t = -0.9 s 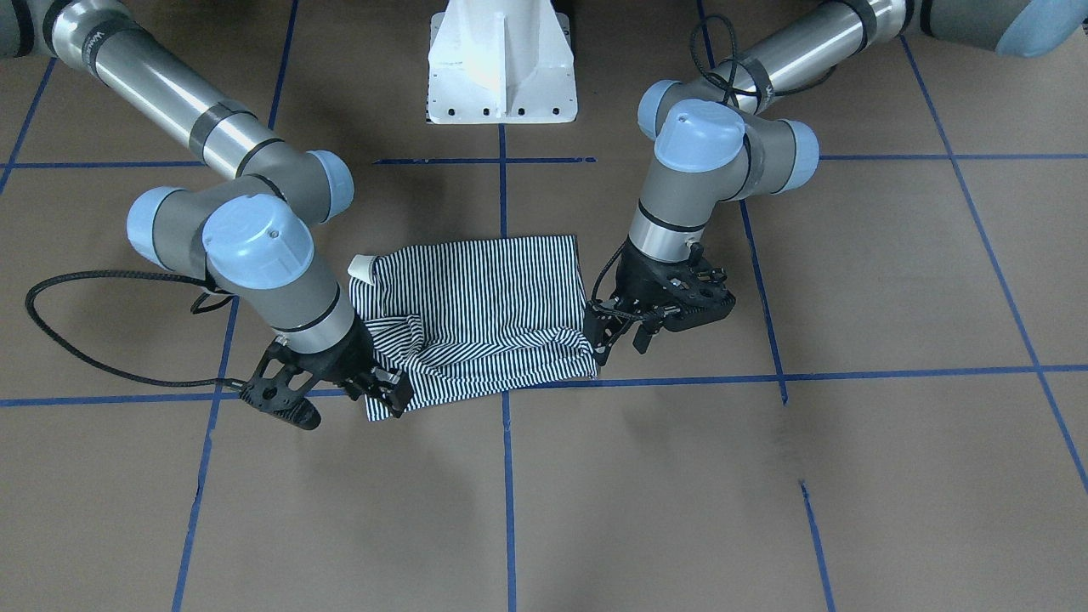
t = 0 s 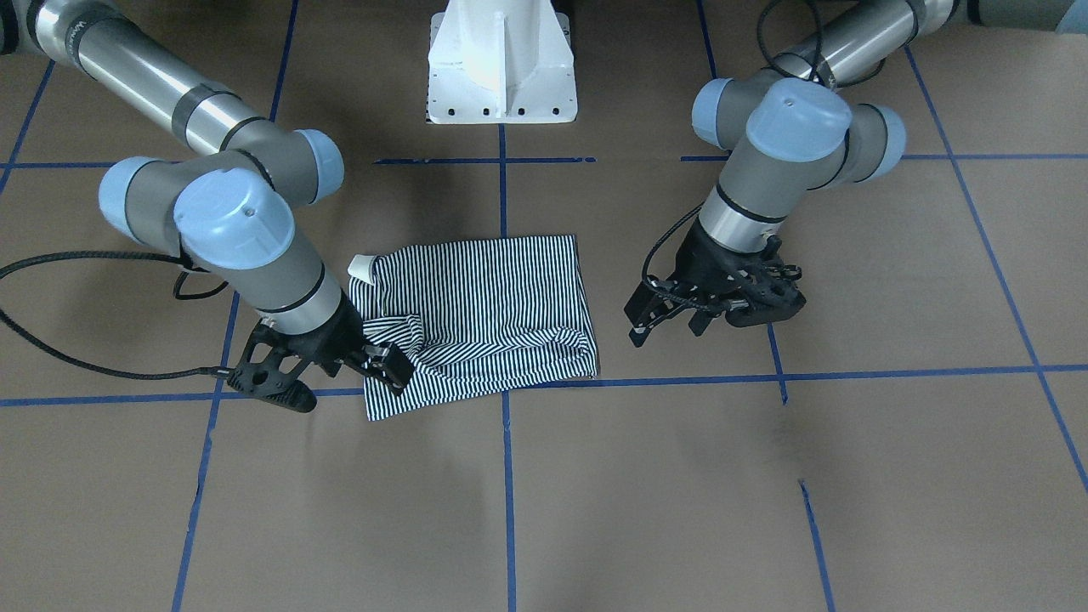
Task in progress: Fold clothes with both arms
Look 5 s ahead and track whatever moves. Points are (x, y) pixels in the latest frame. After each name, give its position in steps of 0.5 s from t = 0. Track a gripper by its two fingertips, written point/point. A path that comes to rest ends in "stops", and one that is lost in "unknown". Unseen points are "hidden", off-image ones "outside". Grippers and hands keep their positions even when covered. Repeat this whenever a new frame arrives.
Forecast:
robot's left gripper: (692, 335)/(636, 344) (751, 330)/(694, 335) (755, 326)/(698, 330) (755, 325)/(698, 328) (753, 323)/(696, 327) (758, 320)/(701, 323) (811, 329)/(748, 332) (1060, 329)/(977, 324) outside outside outside
robot's right gripper: (401, 396)/(340, 379) (442, 318)/(376, 311) (435, 328)/(371, 325) (413, 346)/(350, 346) (345, 405)/(274, 410) (282, 440)/(200, 452) (173, 383)/(89, 396) outside outside outside outside

